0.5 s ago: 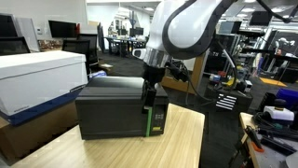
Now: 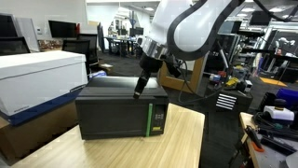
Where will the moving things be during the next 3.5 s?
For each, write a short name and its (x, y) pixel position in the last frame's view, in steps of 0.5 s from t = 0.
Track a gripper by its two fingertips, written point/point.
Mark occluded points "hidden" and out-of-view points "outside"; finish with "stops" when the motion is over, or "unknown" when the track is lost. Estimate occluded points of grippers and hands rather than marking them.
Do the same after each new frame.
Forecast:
gripper: (141, 87)/(136, 98) (152, 67)/(144, 76) (157, 81)/(149, 93) (157, 87)/(147, 96) (158, 83)/(149, 90) (168, 71)/(162, 76) (176, 60)/(172, 66) (177, 56)/(173, 61)

